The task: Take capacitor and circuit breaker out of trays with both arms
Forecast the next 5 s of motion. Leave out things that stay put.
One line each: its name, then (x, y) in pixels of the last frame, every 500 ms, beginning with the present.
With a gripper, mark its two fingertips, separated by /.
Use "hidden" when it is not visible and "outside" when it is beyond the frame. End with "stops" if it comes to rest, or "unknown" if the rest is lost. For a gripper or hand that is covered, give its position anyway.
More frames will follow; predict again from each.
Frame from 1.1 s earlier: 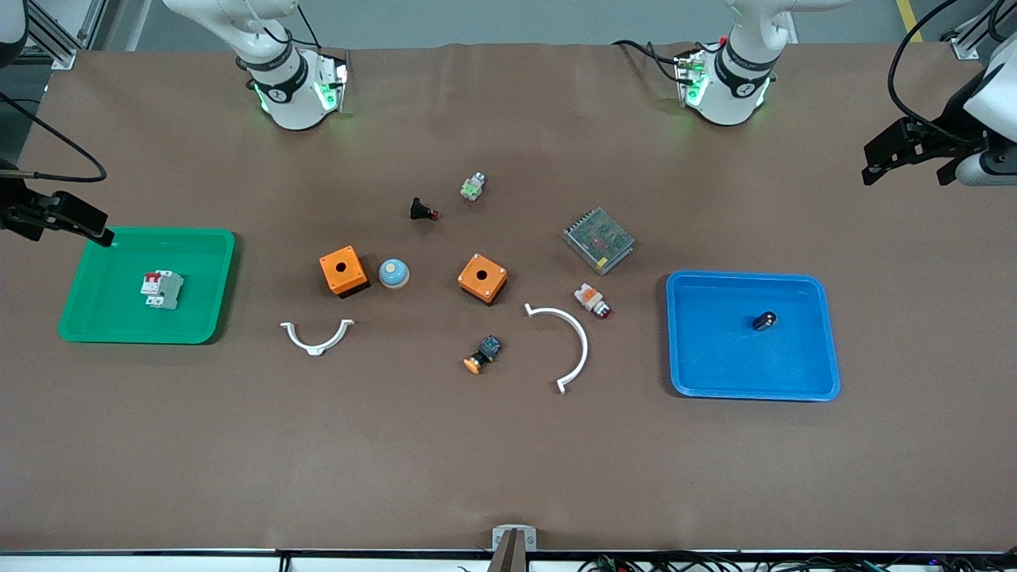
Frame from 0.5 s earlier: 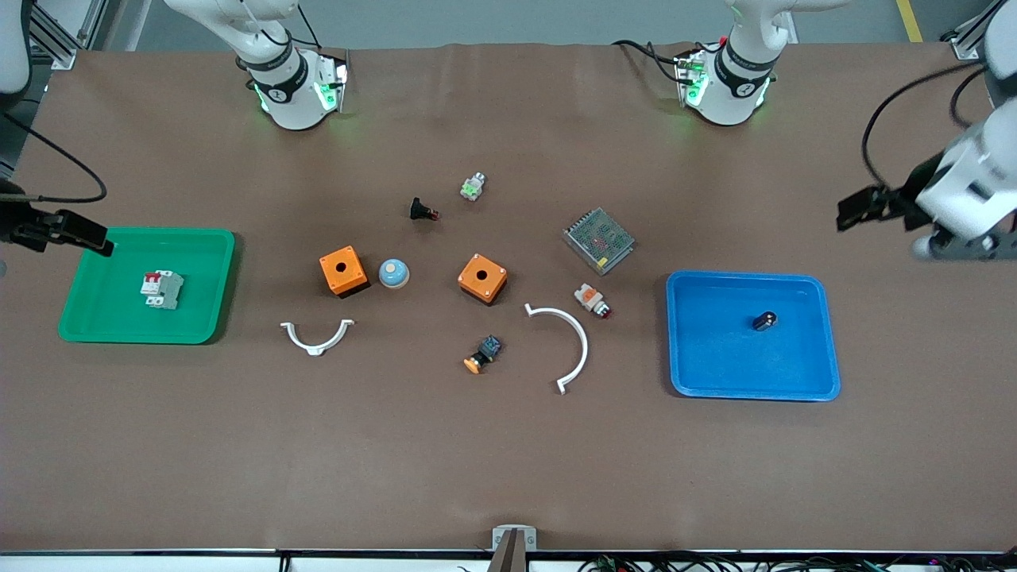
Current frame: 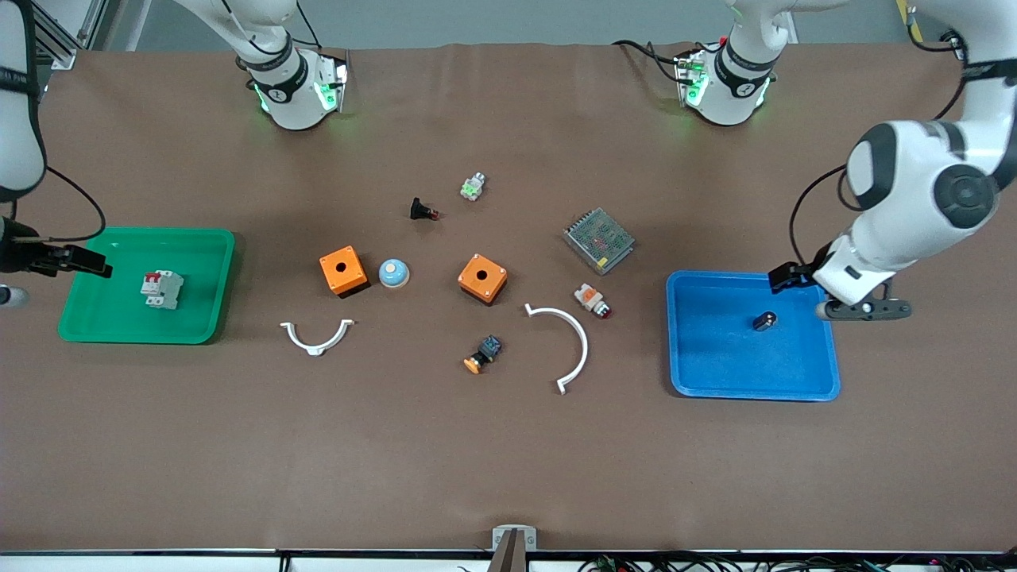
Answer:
white circuit breaker with red switches: (160, 289) (160, 289) (160, 289) (160, 289) (165, 287) (178, 281) (190, 275) (240, 279) (310, 294) (381, 310) (410, 318)
small black capacitor: (764, 321) (764, 321) (764, 321) (764, 321) (765, 322) (767, 324) (770, 326) (753, 321) (706, 306) (659, 291) (624, 278)
robot's left gripper: (775, 290)/(824, 289) (744, 309)/(777, 308) (743, 315)/(768, 314) (746, 321)/(770, 320) (751, 324)/(771, 324) (754, 326)/(769, 326) (763, 335)/(778, 334) (758, 336)/(774, 336) (706, 319)/(722, 318) (655, 301)/(671, 300) (622, 285)/(638, 283)
robot's right gripper: (57, 271)/(107, 273) (99, 279)/(141, 282) (126, 282)/(166, 284) (136, 280)/(170, 282) (149, 281)/(165, 282) (134, 278)/(151, 279) (123, 261)/(144, 262) (248, 266)/(271, 268) (345, 288)/(365, 289) (382, 304)/(401, 304) (400, 309)/(418, 309)

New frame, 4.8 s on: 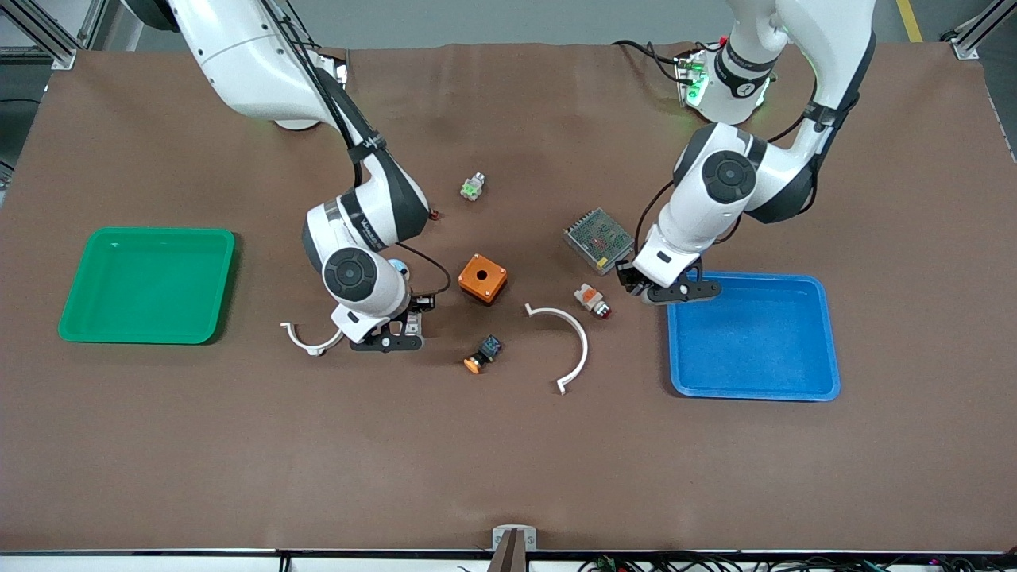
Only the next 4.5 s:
small black capacitor: (631, 281) (613, 274) (602, 271) (586, 269) (559, 270) (559, 274) stops
robot's left gripper: (628, 288)/(644, 287) (614, 281)/(629, 279) (608, 279)/(623, 276) (594, 272)/(609, 269) (564, 273)/(578, 269) (551, 279)/(566, 274) (544, 291)/(581, 276) (675, 333)/(725, 310) (838, 298)/(903, 286) (876, 222)/(943, 218)
robot's right gripper: (399, 308)/(417, 308) (394, 307)/(421, 308) (340, 252)/(390, 255) (225, 198)/(280, 204) (126, 198)/(181, 201) (54, 203)/(116, 206) (33, 205)/(97, 209) stops

